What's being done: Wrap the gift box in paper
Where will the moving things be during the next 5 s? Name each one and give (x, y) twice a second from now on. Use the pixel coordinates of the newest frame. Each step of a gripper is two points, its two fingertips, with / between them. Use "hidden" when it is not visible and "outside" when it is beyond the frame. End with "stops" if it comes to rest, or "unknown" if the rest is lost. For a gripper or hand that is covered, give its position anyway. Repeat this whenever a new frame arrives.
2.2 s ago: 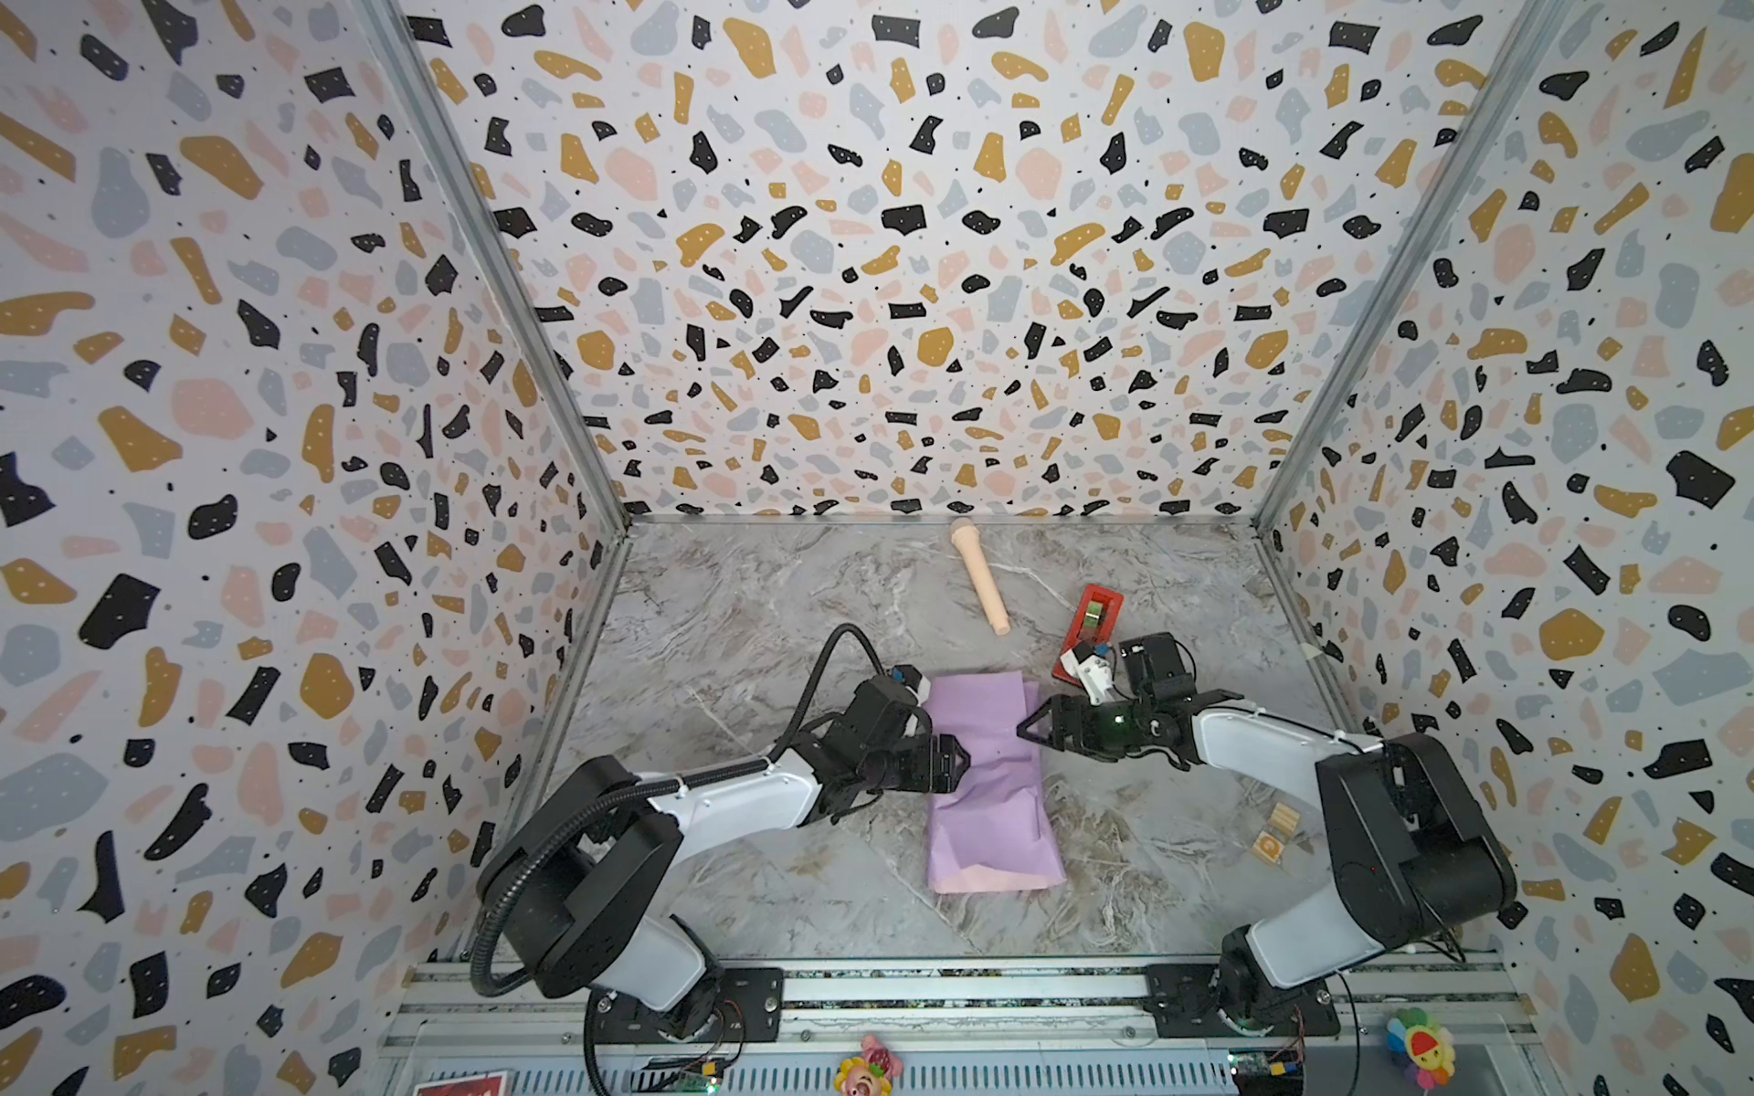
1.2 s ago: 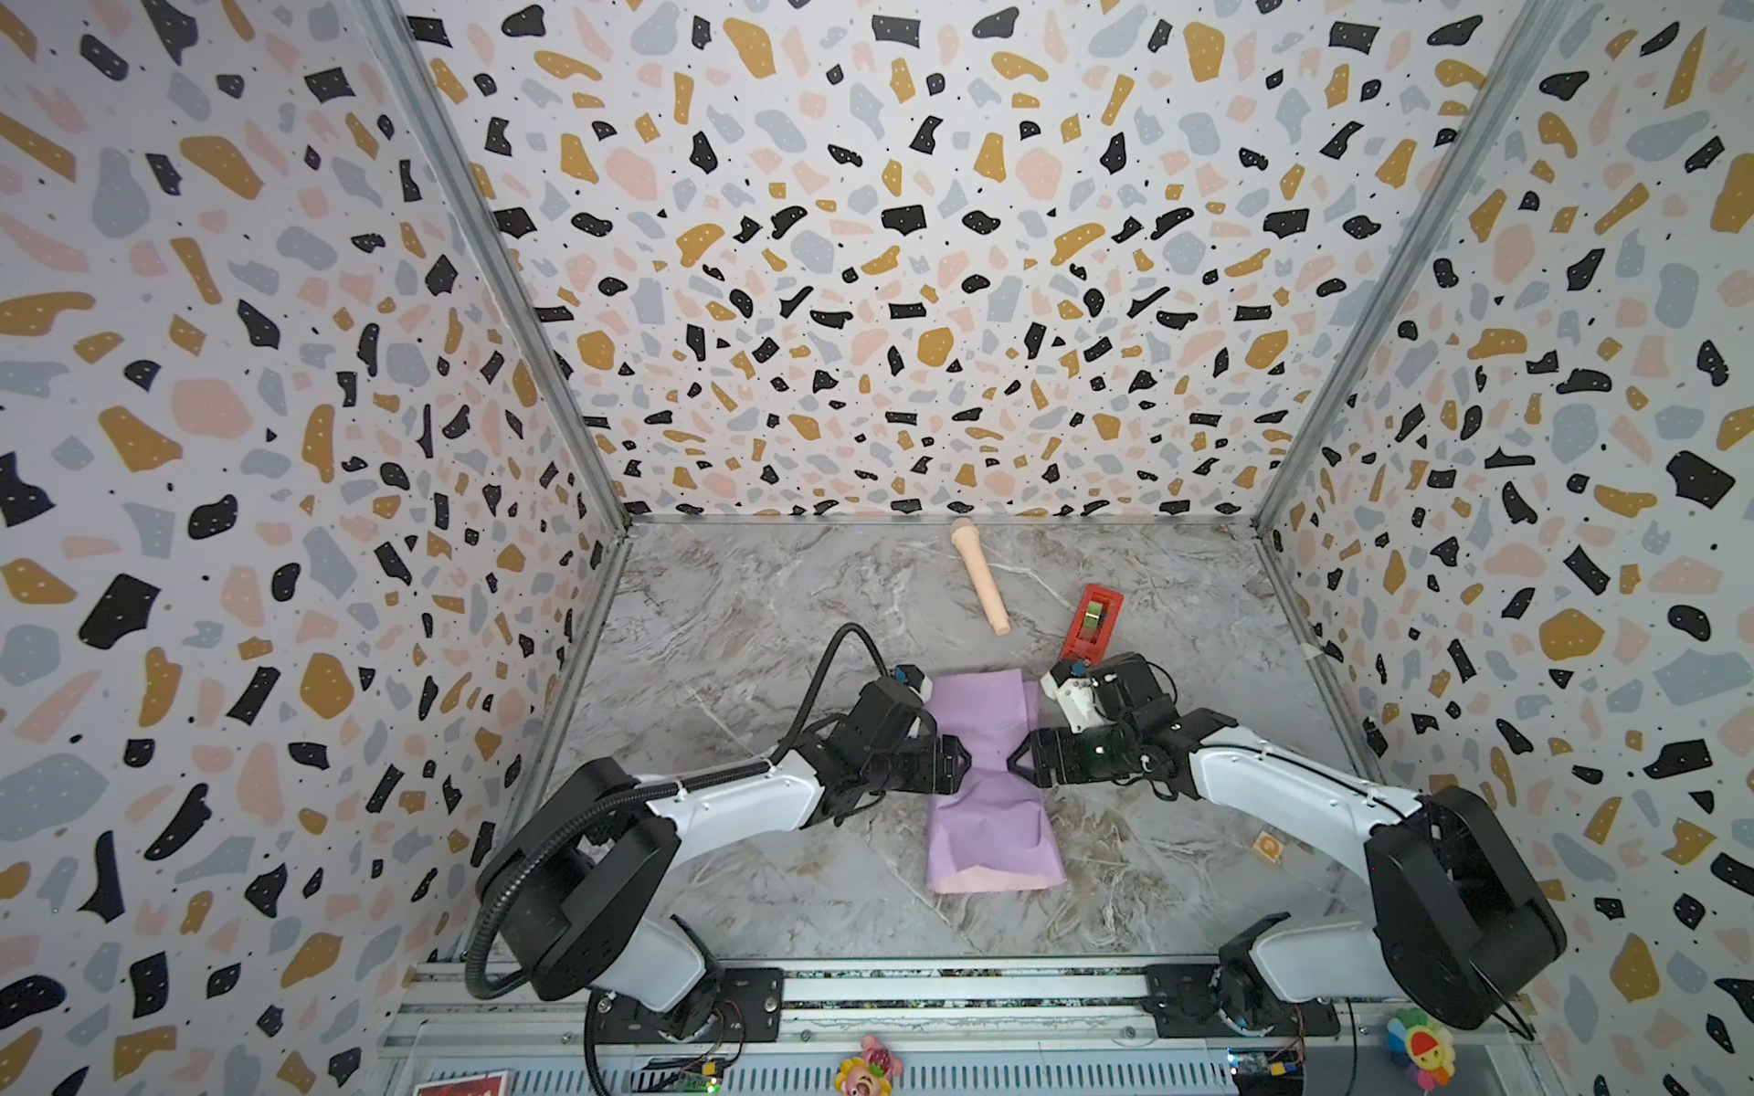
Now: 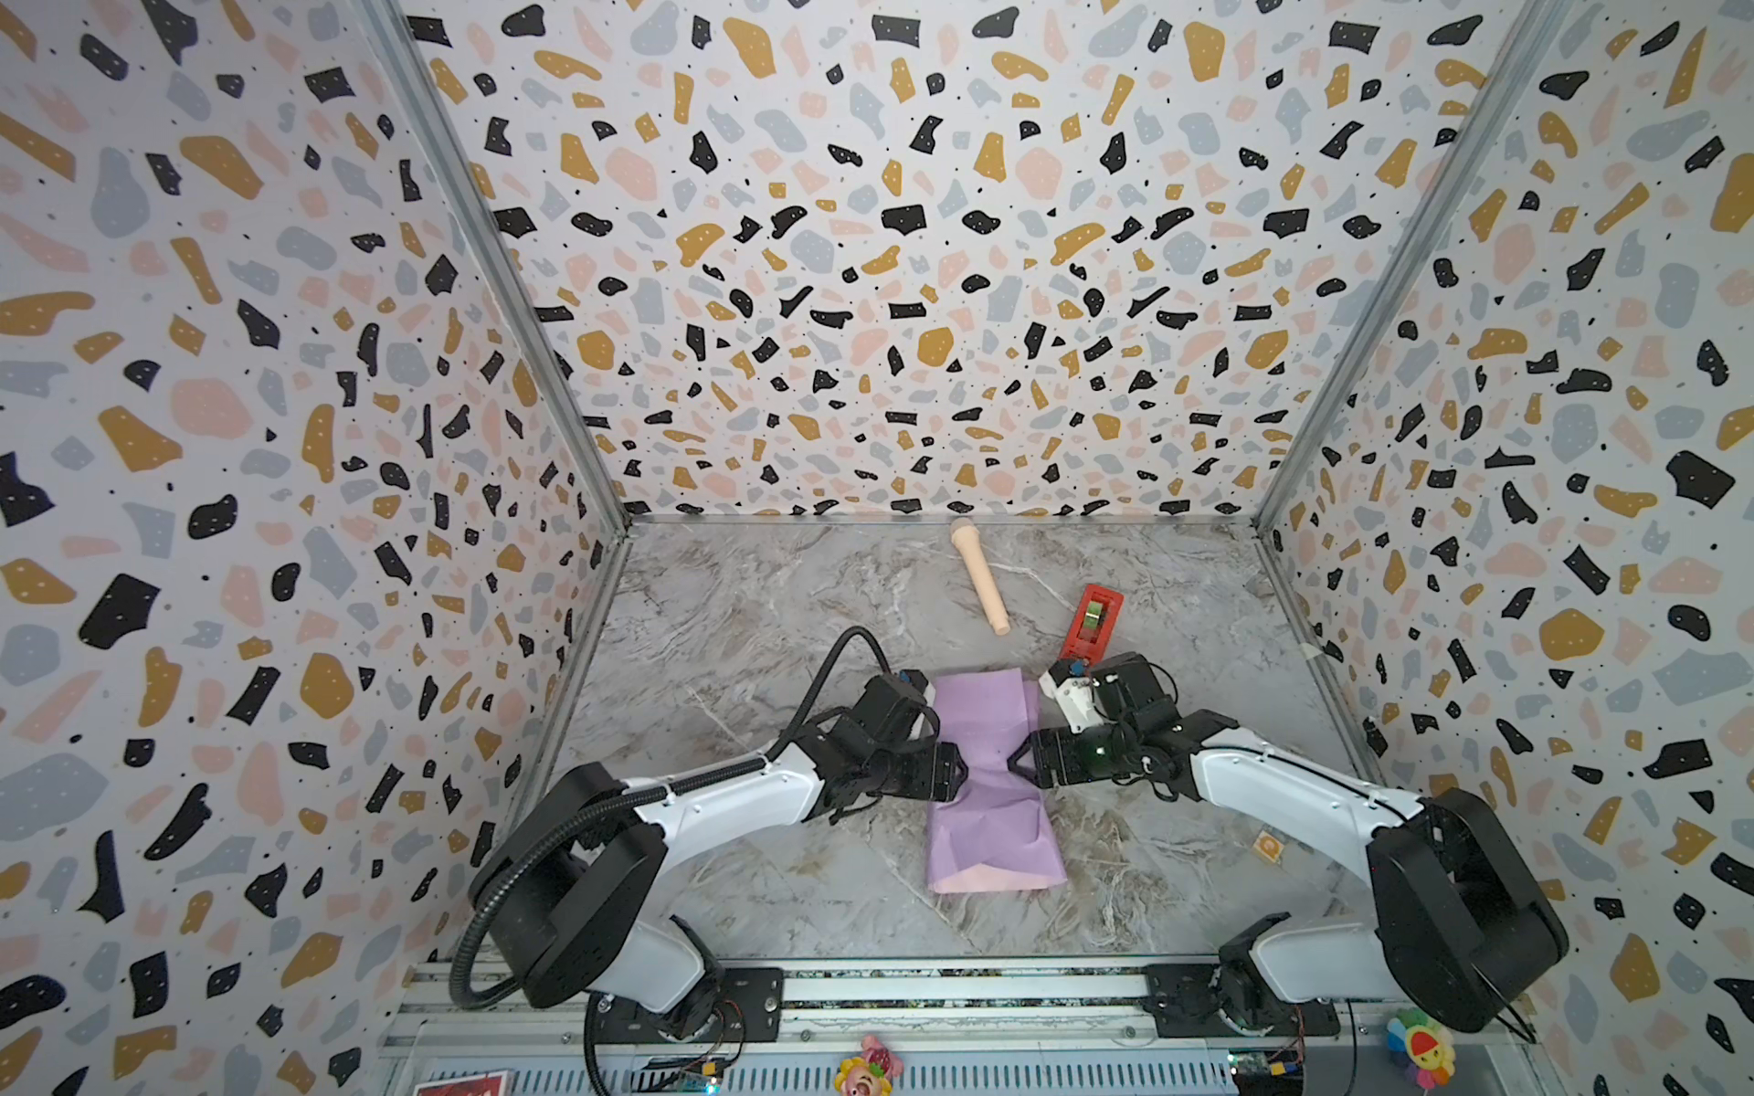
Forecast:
robot's right gripper: (1009, 761)/(1048, 757) (1002, 755)/(1047, 750) (1007, 806)/(1053, 799) (1025, 753)/(1065, 755) (996, 736)/(1033, 734) (991, 740)/(1021, 735) stops

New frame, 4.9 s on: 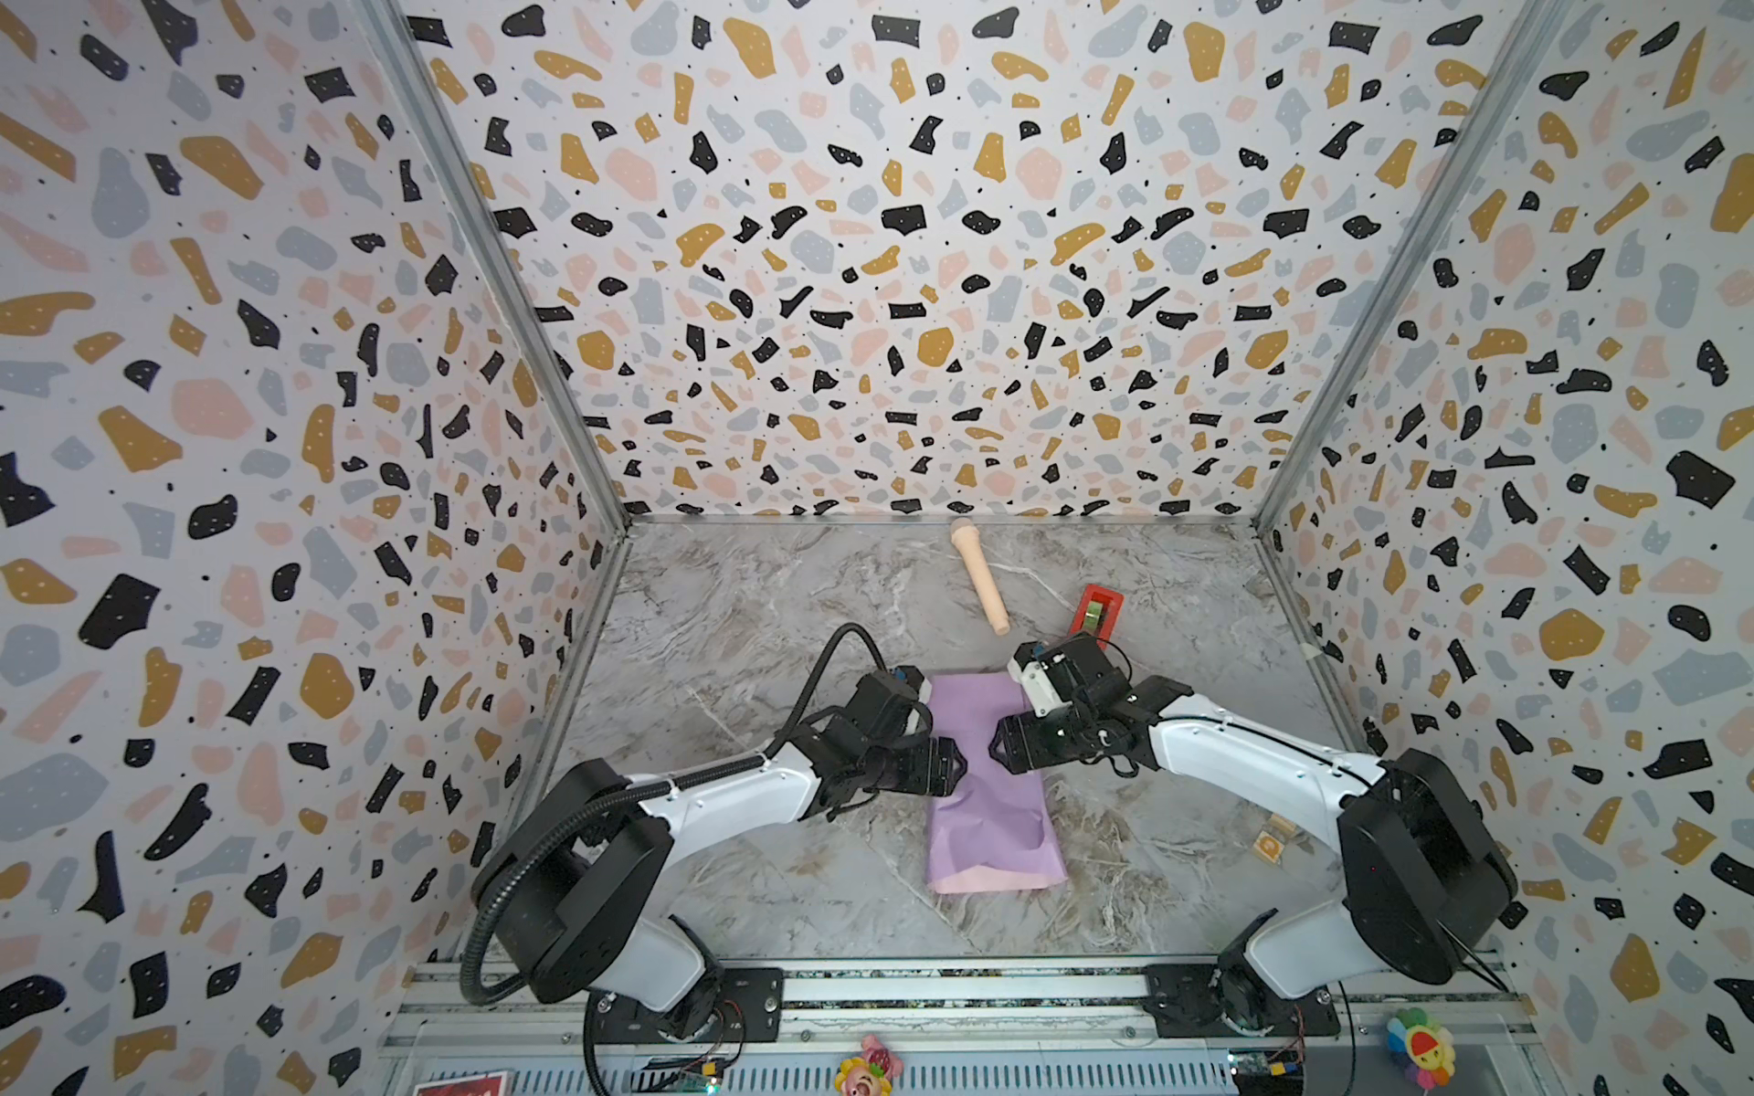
robot's right gripper: (988, 749)/(1029, 741) (985, 753)/(1020, 746) (979, 755)/(1015, 747) (1018, 712)/(1059, 712) (1081, 627)/(1106, 645) (1080, 616)/(1099, 632) (1077, 629)/(1093, 643) (1079, 634)/(1084, 640) stops

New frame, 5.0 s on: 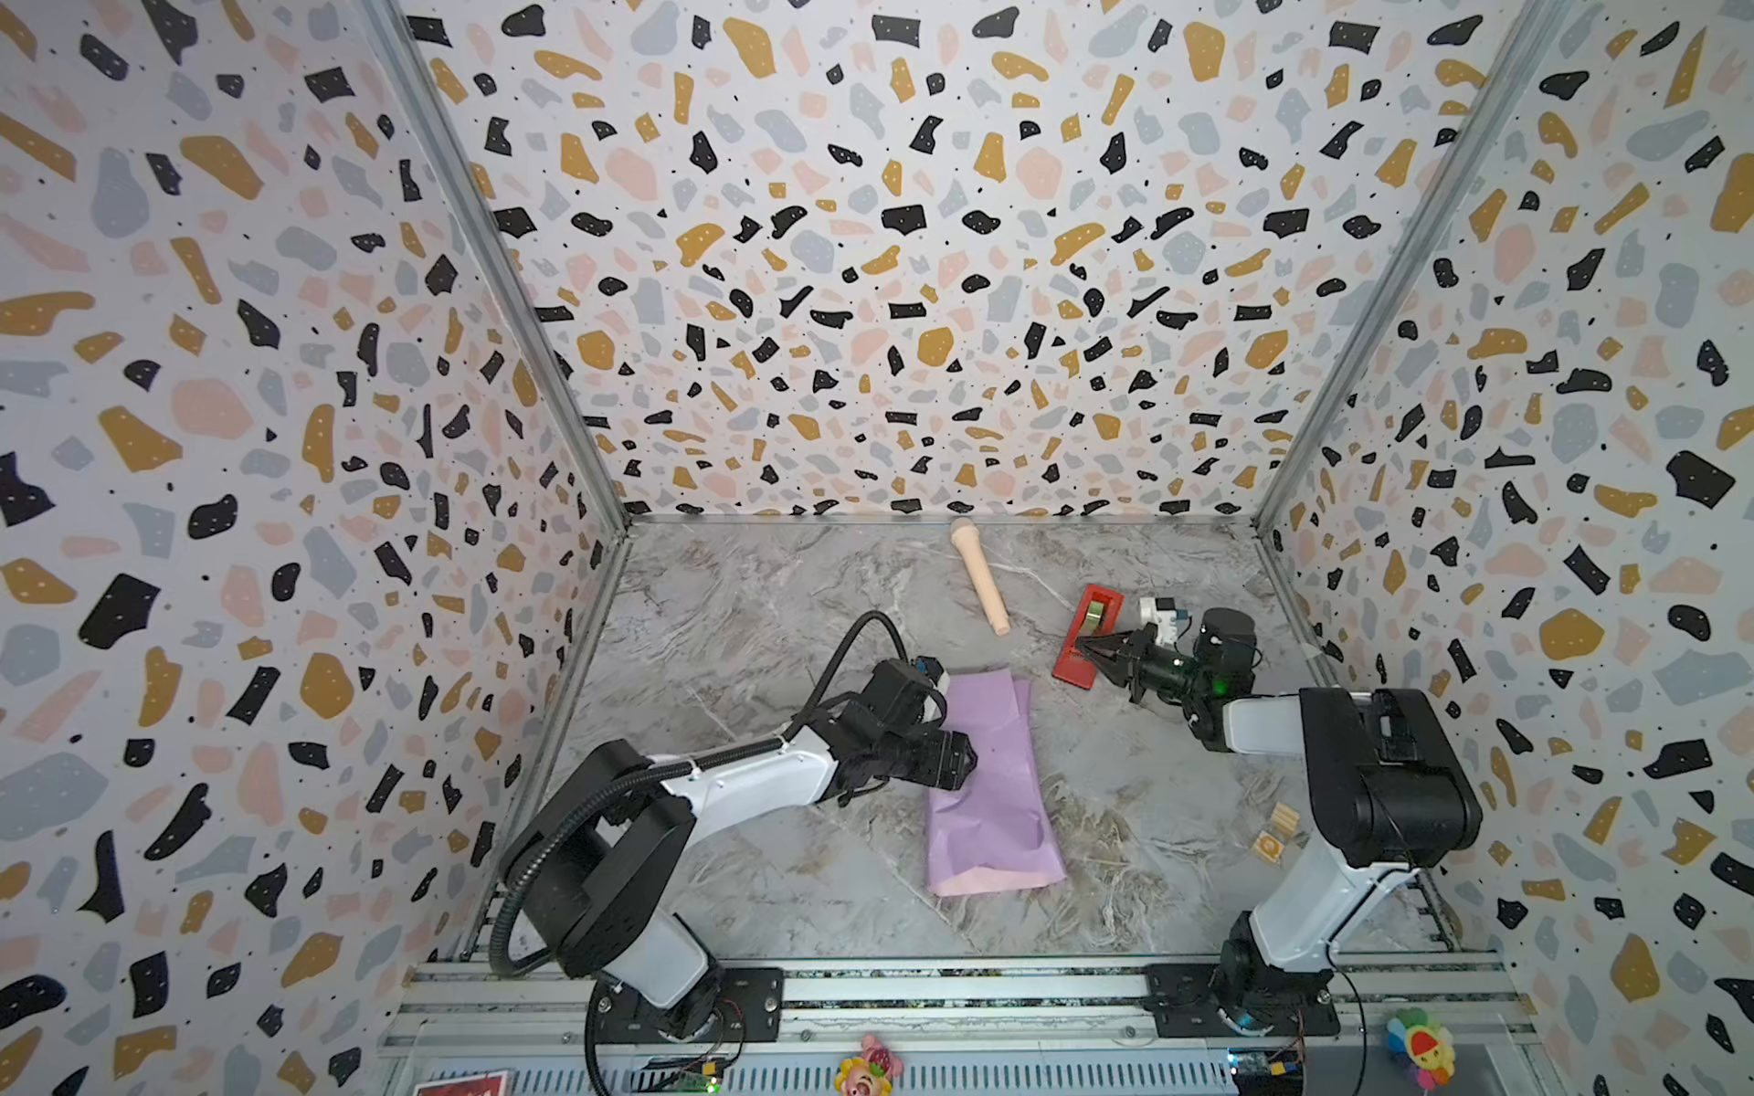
robot's right gripper: (1078, 642)/(1078, 642) (1068, 677)/(1068, 677) (1080, 694)/(1080, 694) (1064, 689)/(1064, 689) (1015, 737)/(1015, 737) (1025, 750)/(1025, 750) (1018, 750)/(1024, 751) (1014, 743)/(1038, 746) (1045, 726)/(1080, 733) (997, 755)/(1029, 748) (999, 756)/(1031, 750)

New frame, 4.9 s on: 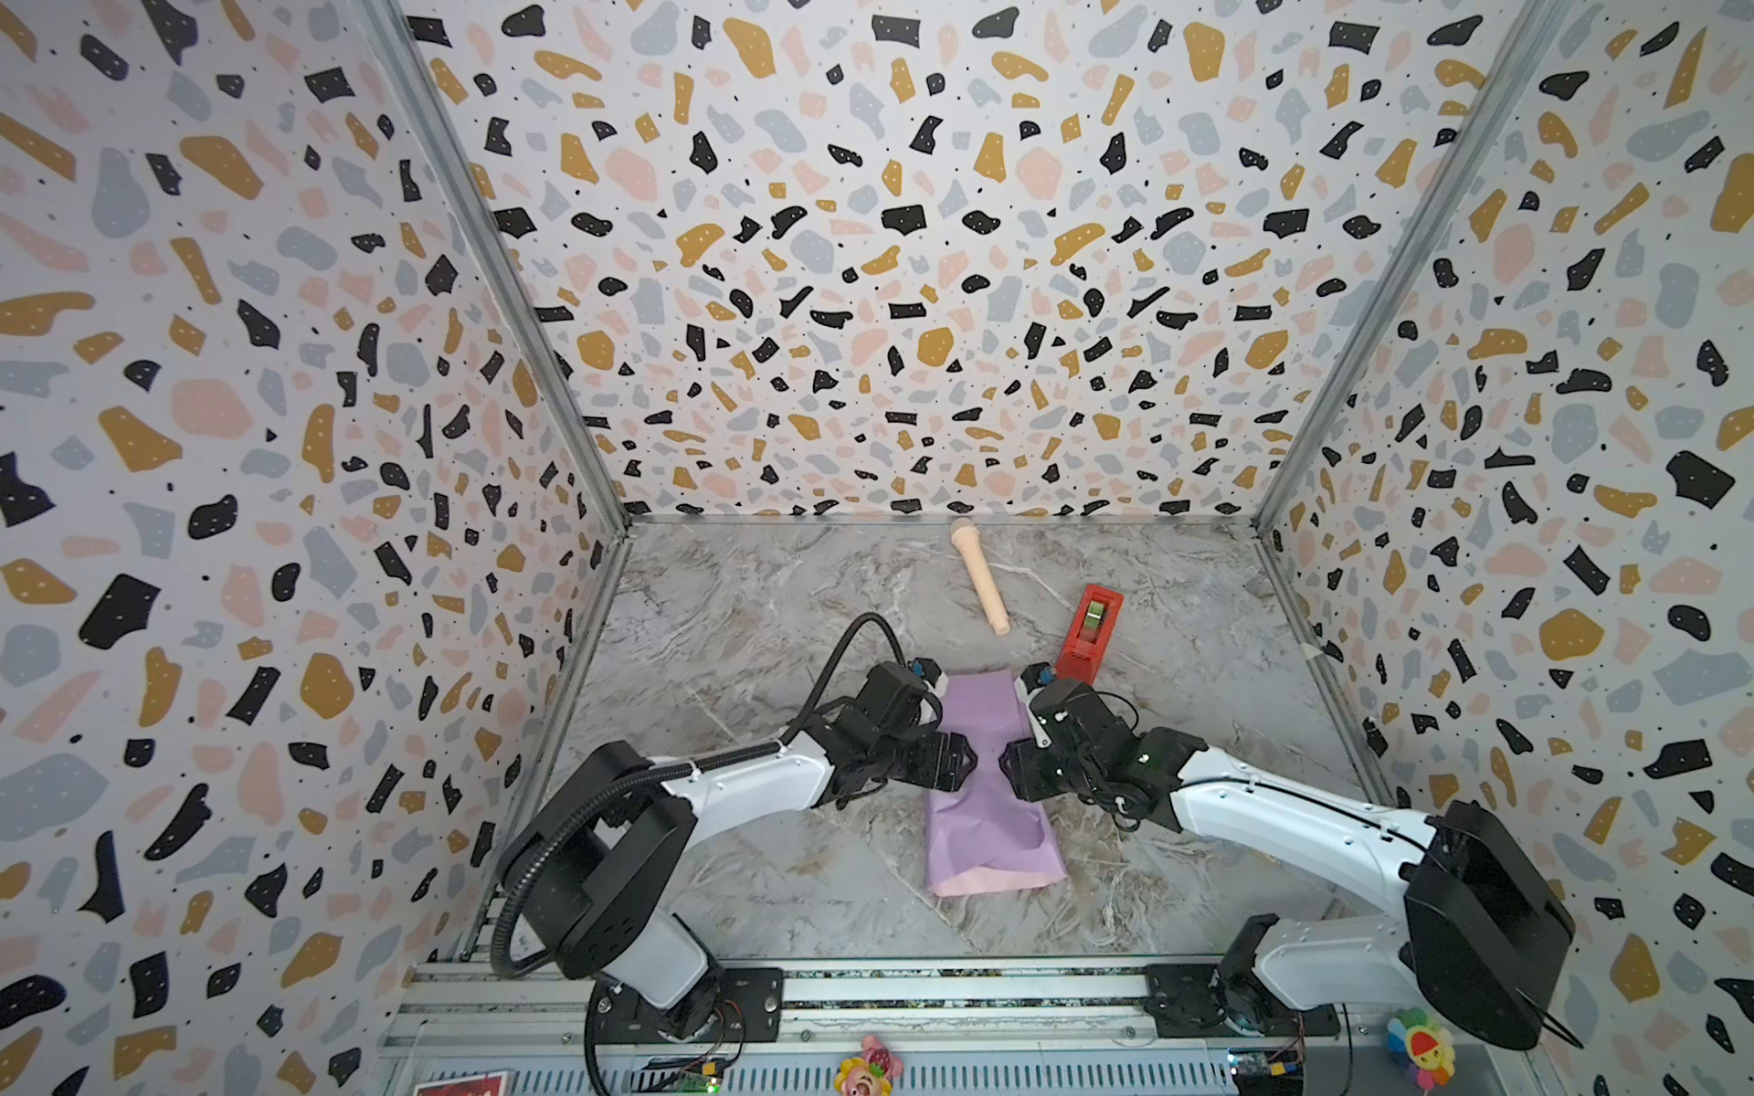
gift box in purple wrapping paper: (989, 784) (989, 784) (988, 782) (983, 781) (982, 781) (983, 781) (975, 755) (969, 735) stops
robot's left gripper: (926, 751)/(973, 762) (927, 751)/(974, 762) (913, 746)/(966, 754) (913, 786)/(967, 794) (911, 808)/(965, 819) (918, 761)/(964, 756) (920, 716)/(963, 708) (887, 701)/(934, 692) (899, 783)/(946, 791) (905, 767)/(950, 777) (907, 760)/(942, 766)
robot's right gripper: (1000, 759)/(1031, 752) (993, 753)/(1020, 751) (1022, 738)/(1065, 740) (1000, 811)/(1046, 803) (1019, 819)/(1067, 811) (1003, 755)/(1040, 758) (978, 707)/(1006, 714) (996, 687)/(1037, 692) (987, 759)/(1026, 752) stops

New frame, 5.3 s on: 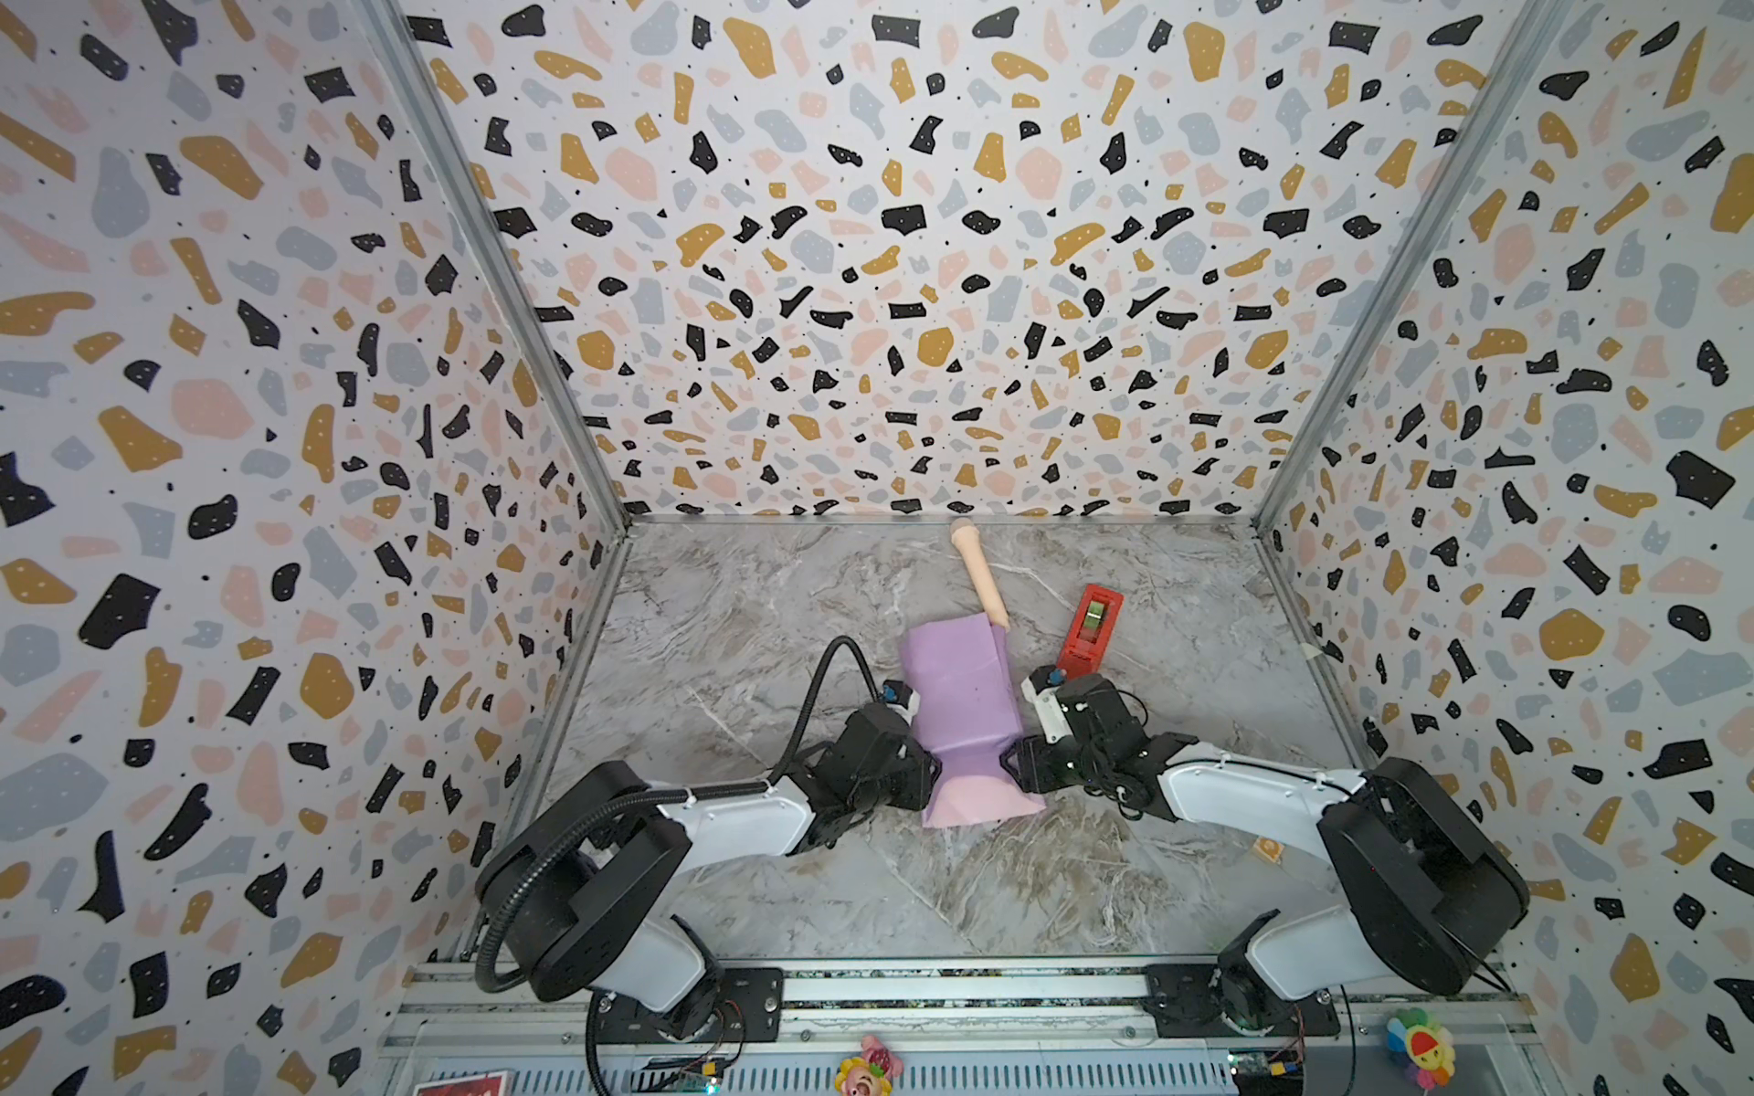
robot's right gripper: (1000, 757)/(1030, 751) (1005, 754)/(1026, 750) (1008, 757)/(1022, 755) (1004, 762)/(1023, 759) (1005, 760)/(1012, 759) (1000, 765)/(1019, 764) (1010, 768)/(1012, 768) (1005, 766)/(1012, 766) (1019, 790)/(1045, 787) (997, 768)/(1018, 764) (1005, 763)/(1009, 762)

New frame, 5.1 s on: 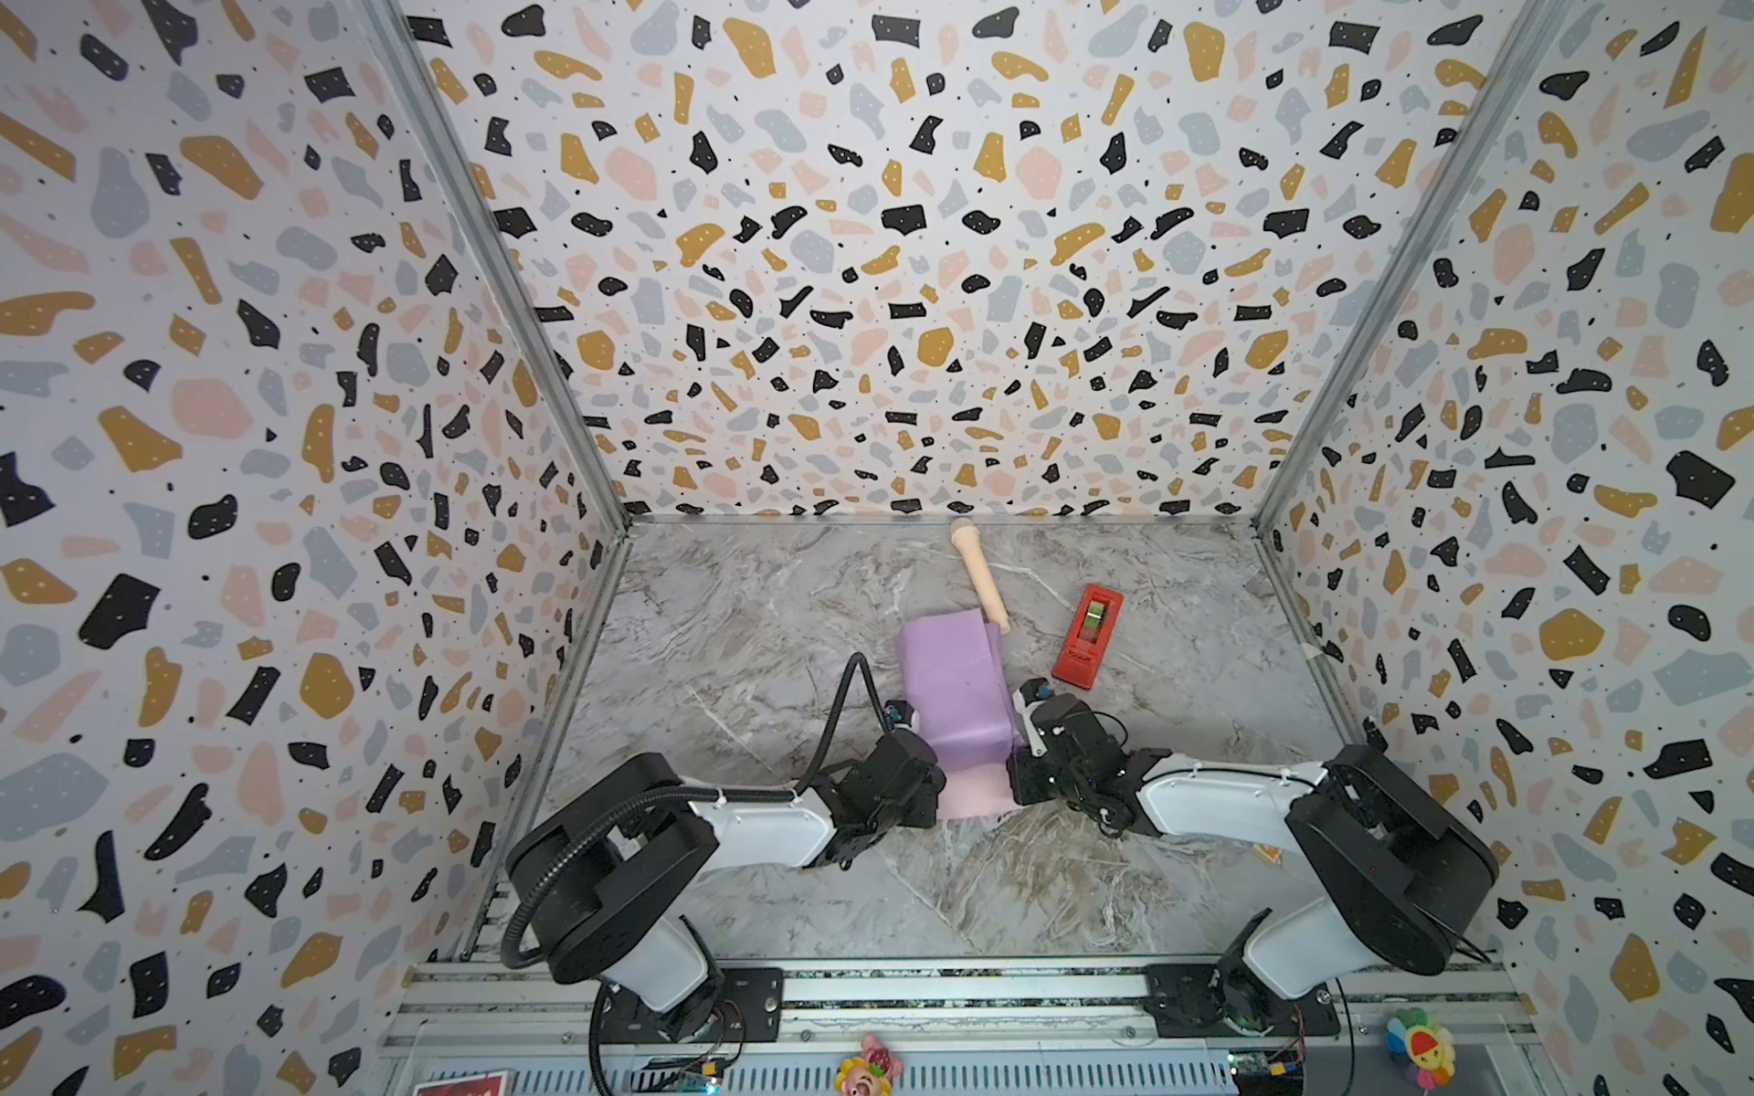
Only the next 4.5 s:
robot's left gripper: (925, 782)/(925, 782) (927, 781)/(927, 781) (927, 781)/(927, 781) (924, 781)/(928, 781) (889, 741)/(941, 749) (935, 688)/(975, 728) (955, 694)/(971, 739) (944, 696)/(956, 737) stops
robot's right gripper: (1005, 762)/(1010, 761) (1009, 781)/(1027, 778) (1016, 780)/(1016, 780) (1006, 778)/(1034, 773) (1001, 755)/(1028, 751) (1001, 762)/(1027, 758) (1002, 764)/(1027, 760) (1002, 766)/(1027, 762) (1004, 755)/(1029, 750) (1030, 734)/(1040, 734)

